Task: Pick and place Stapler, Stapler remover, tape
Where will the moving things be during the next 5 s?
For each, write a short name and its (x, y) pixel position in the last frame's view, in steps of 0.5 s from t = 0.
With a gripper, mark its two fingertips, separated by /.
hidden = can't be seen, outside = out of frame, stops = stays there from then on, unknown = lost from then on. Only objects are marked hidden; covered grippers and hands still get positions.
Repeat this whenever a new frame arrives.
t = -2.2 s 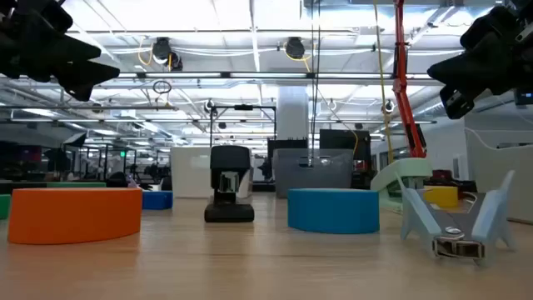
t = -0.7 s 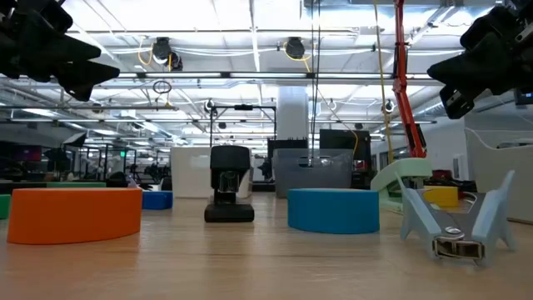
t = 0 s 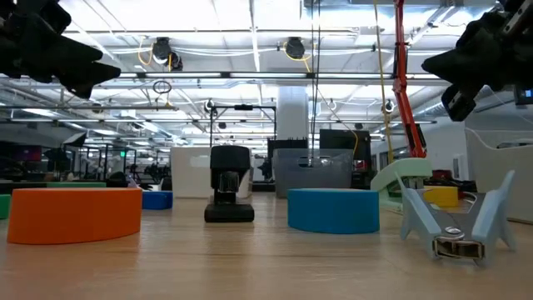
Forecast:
mint green stapler: (401, 183) (401, 183) (401, 183) (401, 183) (401, 183) (401, 183) (404, 183) (406, 183) (409, 183) (408, 173) (372, 119)
robot's left gripper: (119, 72)/(101, 57) (120, 72)/(103, 58) (120, 73)/(104, 57) (120, 73)/(104, 57) (120, 73)/(104, 57) (120, 73)/(104, 57) (120, 73)/(104, 57) (120, 73)/(104, 57) (120, 73)/(104, 55) (118, 77)/(106, 50) (124, 43)/(111, 11)
robot's right gripper: (422, 72)/(421, 74) (406, 27)/(405, 29) (377, 30)/(377, 33) (379, 93)/(381, 97) (373, 105)/(393, 125) (377, 136)/(403, 151) (383, 159)/(418, 171) (387, 187)/(425, 201) (386, 189)/(407, 198) (386, 180)/(406, 189) (352, 118)/(367, 132)

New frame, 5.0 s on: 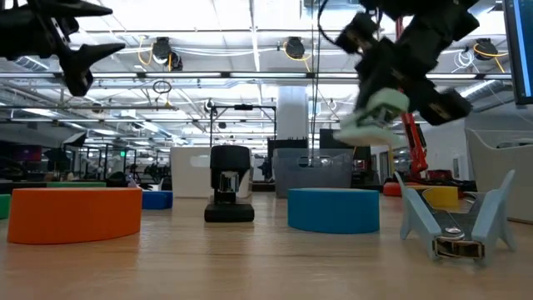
mint green stapler: (372, 119) (305, 92) (278, 69) (259, 49) (252, 43) (250, 48) (250, 49) (250, 49) (249, 49) (248, 47) (246, 42)
robot's left gripper: (124, 43)/(111, 11) (140, 45)/(134, 13) (171, 26)/outside (200, 15)/outside (229, 13)/outside (230, 20)/(244, 8) (234, 16)/outside (232, 18)/outside (234, 24)/outside (235, 21)/outside (241, 21)/outside
robot's right gripper: (352, 118)/(367, 132) (293, 85)/(302, 100) (256, 64)/(264, 75) (253, 45)/(261, 53) (245, 44)/(254, 51) (244, 49)/(253, 56) (244, 51)/(253, 58) (245, 52)/(253, 59) (243, 50)/(252, 57) (243, 49)/(251, 57) (238, 37)/(246, 45)

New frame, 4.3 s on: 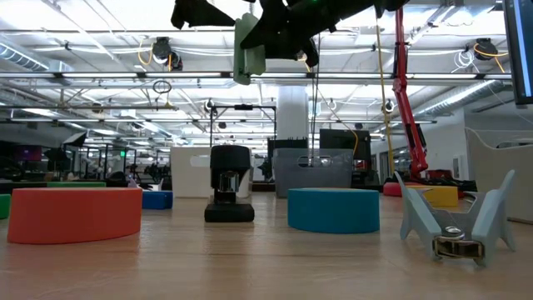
mint green stapler: (249, 49) (247, 44) (244, 38) (242, 37) (242, 37) (242, 39) (241, 39) (237, 45) (217, 61) (206, 119) (227, 142)
robot's left gripper: (236, 20)/outside (235, 25)/(255, 3) (245, 27)/(262, 1) (249, 21)/(258, 7) (248, 23)/(258, 8) (243, 25)/(251, 12) (242, 24)/(250, 11) (240, 31)/(247, 19) (222, 50)/(231, 42) (214, 115)/(225, 106) (228, 144)/(239, 134)
robot's right gripper: (243, 50)/(252, 58) (242, 42)/(250, 50) (239, 39)/(247, 47) (237, 38)/(246, 46) (237, 38)/(246, 47) (236, 38)/(246, 48) (235, 36)/(245, 47) (233, 39)/(243, 50) (247, 45)/(256, 55) (253, 58)/(263, 68) (253, 58)/(262, 67)

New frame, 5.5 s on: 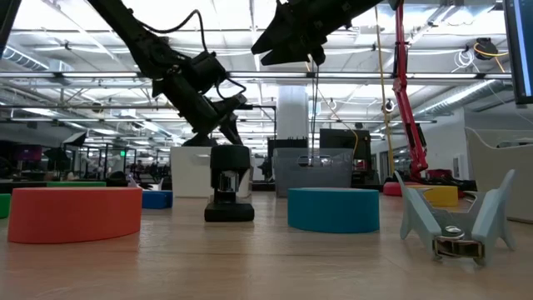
white plastic bin: (212, 172) (214, 172) (220, 172) (221, 172) (221, 172) (221, 172) (221, 172) (221, 172) (222, 172) stops
robot's left gripper: (235, 163)/(246, 153) (235, 162)/(246, 152) (244, 168)/(254, 157) (241, 171)/(253, 159) (243, 169)/(256, 154) (207, 99)/(215, 90) (140, 100)/(145, 96) (161, 154)/(168, 150) (181, 162)/(188, 157) (147, 155)/(154, 150) (116, 92)/(119, 83)
robot's right gripper: (252, 57)/(262, 67) (252, 57)/(262, 67) (252, 55)/(261, 65) (252, 55)/(261, 66) (251, 55)/(261, 65) (252, 56)/(261, 66) (246, 37)/(251, 54) (245, 29)/(251, 48) (246, 31)/(252, 50) (249, 28)/(253, 49) (275, 16)/(277, 43)

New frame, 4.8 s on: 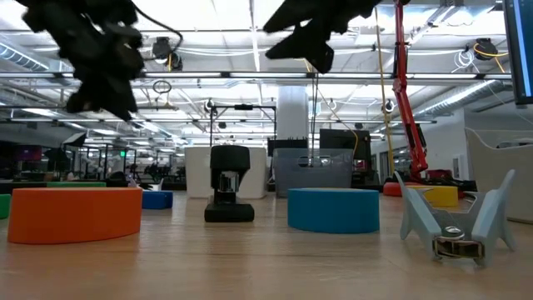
robot's left gripper: (130, 119)/(135, 112) (102, 53)/(100, 42) (76, 45)/(71, 33) (73, 51)/(66, 39) (78, 53)/(72, 42) stops
robot's right gripper: (263, 36)/(266, 59) outside/(274, 24) (220, 44)/(238, 70) (237, 94)/(258, 112) (224, 87)/(260, 118) (207, 80)/(245, 114) (196, 77)/(235, 113) (195, 139)/(243, 169) (199, 157)/(245, 184) (199, 191)/(246, 222) (195, 189)/(241, 221)

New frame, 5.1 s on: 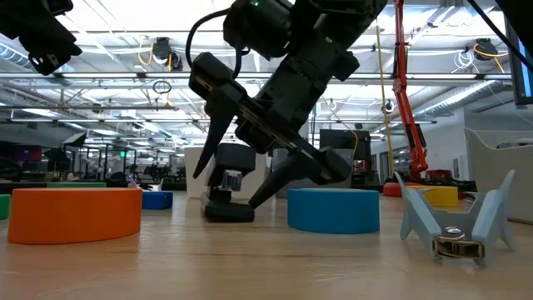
black stapler: (229, 183) (230, 143) (227, 104) (220, 67) (229, 57) (243, 56) (247, 56) stops
robot's left gripper: (80, 54)/(75, 44) (80, 54)/(75, 44) (104, 23)/(99, 11) (169, 18)/(167, 5) (200, 28)/(201, 17) (214, 44)/(219, 23) (220, 50)/(229, 20) (227, 50)/(235, 22) (230, 40)/(237, 12) (230, 40)/(237, 11) (232, 39)/outside
robot's right gripper: (195, 190)/(241, 221) (207, 174)/(227, 189) (207, 75)/(220, 92) (203, 52)/(213, 67) (221, 73)/(231, 82) (236, 61)/(246, 67) (245, 71)/(254, 76) (241, 66)/(251, 71) (243, 69)/(252, 73) stops

